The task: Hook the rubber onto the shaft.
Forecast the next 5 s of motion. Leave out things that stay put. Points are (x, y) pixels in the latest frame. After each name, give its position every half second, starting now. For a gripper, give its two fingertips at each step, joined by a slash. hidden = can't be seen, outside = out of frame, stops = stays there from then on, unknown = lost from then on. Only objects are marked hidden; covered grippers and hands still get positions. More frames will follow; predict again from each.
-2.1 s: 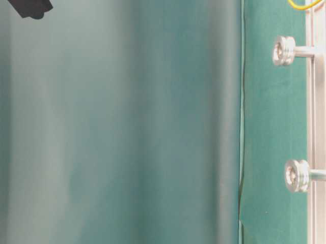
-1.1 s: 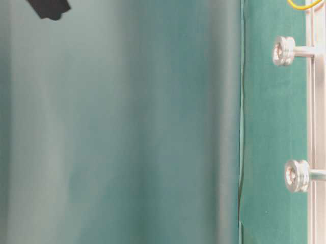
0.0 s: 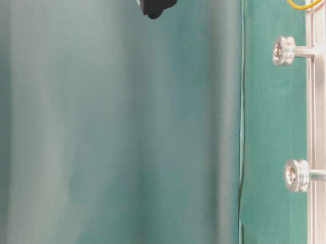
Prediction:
orange rubber band: (305, 3) (305, 3) (305, 3) (304, 3) (296, 4) (288, 4) (279, 5) (220, 7) (226, 14) (229, 26) (231, 37)

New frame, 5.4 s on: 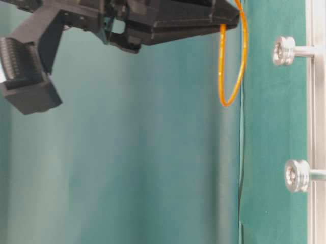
orange rubber band: (233, 47) (244, 48) (256, 48) (263, 47) (270, 45) (274, 43) (274, 41) (279, 41) (279, 42) (281, 44) (281, 56)
black robot gripper: (238, 17)/(237, 23) (253, 17)/(251, 24) (267, 17)/(265, 24) (276, 10)/(274, 16) (285, 3)/(283, 8) (290, 0)/(289, 3) (292, 0)/(290, 1) (304, 0)/(302, 4) (310, 6)/(307, 9) (312, 21)/(309, 23) (300, 76)/(299, 73)

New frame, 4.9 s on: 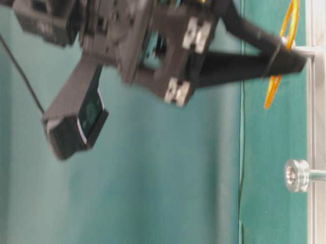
orange rubber band: (283, 51) (274, 79) (270, 92) (268, 105) (272, 114) (277, 117) (283, 117) (288, 118) (292, 120) (294, 120) (296, 118)
black robot gripper: (305, 64)/(303, 62) (284, 123)/(284, 119) (280, 147)/(279, 142) (277, 171)/(277, 165) (281, 190)/(281, 184) (290, 195)/(290, 189) (302, 200)/(301, 193) (310, 204)/(310, 198) (319, 208)/(318, 202) (323, 206)/(322, 200) (325, 195)/(325, 189)

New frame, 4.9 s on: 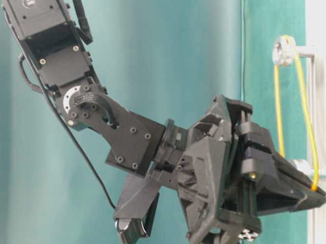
orange rubber band: (295, 119) (295, 116) (293, 114) stops
black robot gripper: (325, 200)/(325, 194) (323, 173)/(321, 167) (320, 153)/(319, 148) (320, 141)/(319, 136) (320, 141)/(319, 135) (325, 158)/(310, 119) (303, 158)/(291, 121) (251, 142)/(249, 107) (193, 117)/(199, 86) (176, 100)/(181, 75) (180, 77)/(180, 71)

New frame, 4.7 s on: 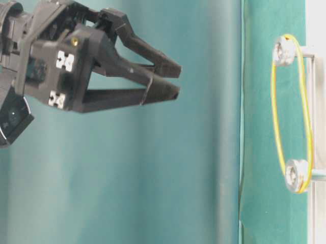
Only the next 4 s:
black robot gripper: (178, 93)/(180, 71) (181, 67)/(179, 72) (167, 63)/(165, 68) (160, 36)/(156, 46) outside outside outside outside outside

